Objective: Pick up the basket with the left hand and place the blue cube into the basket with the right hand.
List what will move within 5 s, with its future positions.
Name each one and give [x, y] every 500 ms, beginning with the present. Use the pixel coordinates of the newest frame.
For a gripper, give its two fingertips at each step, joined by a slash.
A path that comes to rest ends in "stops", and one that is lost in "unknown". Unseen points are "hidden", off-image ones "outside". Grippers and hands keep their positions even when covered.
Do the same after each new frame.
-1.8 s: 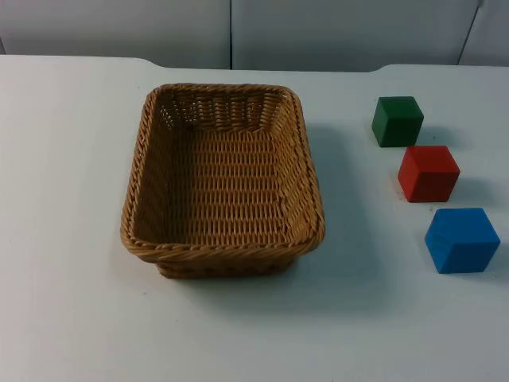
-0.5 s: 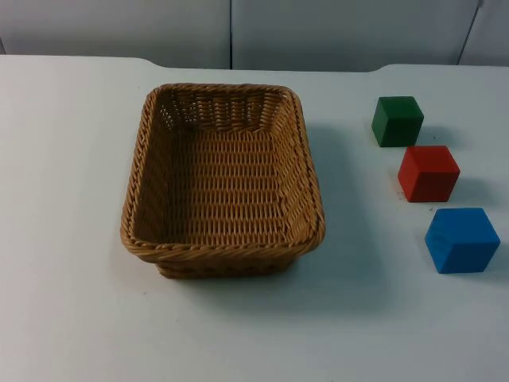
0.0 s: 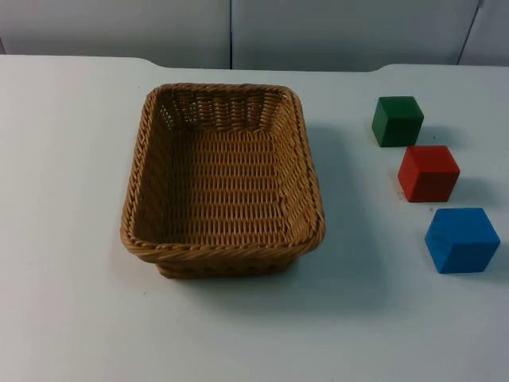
left gripper: outside outside [2, 54]/[88, 16] [93, 98]/[169, 70] [126, 124]/[197, 100] [133, 132]/[204, 113] [125, 144]/[196, 131] [126, 171]/[196, 159] [135, 171]/[190, 162] [147, 168]/[175, 168] [139, 152]/[165, 153]

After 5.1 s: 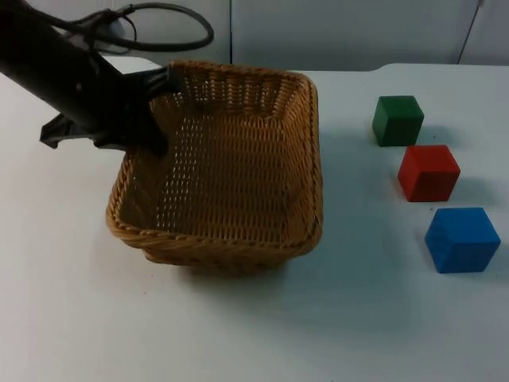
brown wicker basket: [220, 166] [116, 137] [110, 185] [107, 204] [105, 204] [103, 204] stops
left gripper: [137, 149]/[163, 150] [14, 119]/[53, 114] [4, 163]/[37, 158] [0, 180]/[31, 175] stops
right gripper: outside outside outside outside outside outside [445, 203]/[507, 207] [425, 217]/[507, 222] [415, 227]/[506, 233] [420, 233]/[499, 237] [424, 238]/[493, 241]

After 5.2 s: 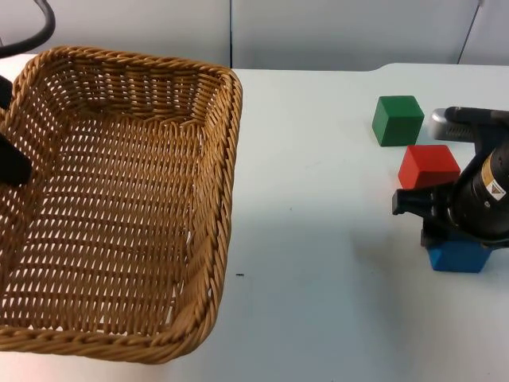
brown wicker basket: [99, 205] [99, 205] [99, 205] [99, 205] [99, 205] [99, 205] [99, 206] [103, 204] [113, 201] [127, 194] [143, 185]
blue cube: [458, 240] [465, 181] [326, 2] [164, 67] [142, 129] [129, 173] [129, 182] [133, 179] [141, 179] [154, 175] [168, 169]
left gripper: [0, 179]/[27, 174] [0, 179]/[27, 174] [0, 179]/[27, 174] [0, 179]/[27, 174] [0, 179]/[27, 174] [0, 179]/[27, 174] [0, 179]/[27, 173] [3, 180]/[32, 175] [11, 184]/[46, 180] [31, 182]/[66, 178] [56, 176]/[88, 172]
right gripper: [426, 240]/[490, 243] [429, 185]/[499, 183] [286, 3]/[364, 0] [137, 78]/[195, 46] [116, 151]/[171, 113] [91, 199]/[166, 147] [84, 171]/[191, 109] [101, 119]/[208, 64] outside outside outside

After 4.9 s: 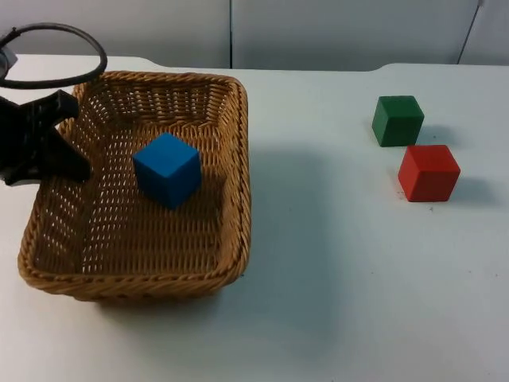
brown wicker basket: [142, 187] [151, 179] [159, 180] [166, 187] [171, 189] [171, 184] stops
blue cube: [167, 170] [173, 162] [178, 162] [184, 168] [190, 170] [195, 168] stops
left gripper: [54, 177]/[87, 173] [63, 173]/[95, 168] [71, 173]/[103, 165] [77, 177]/[112, 163] [78, 155]/[114, 138] [69, 94]/[104, 77] [60, 33]/[94, 16] outside outside outside outside

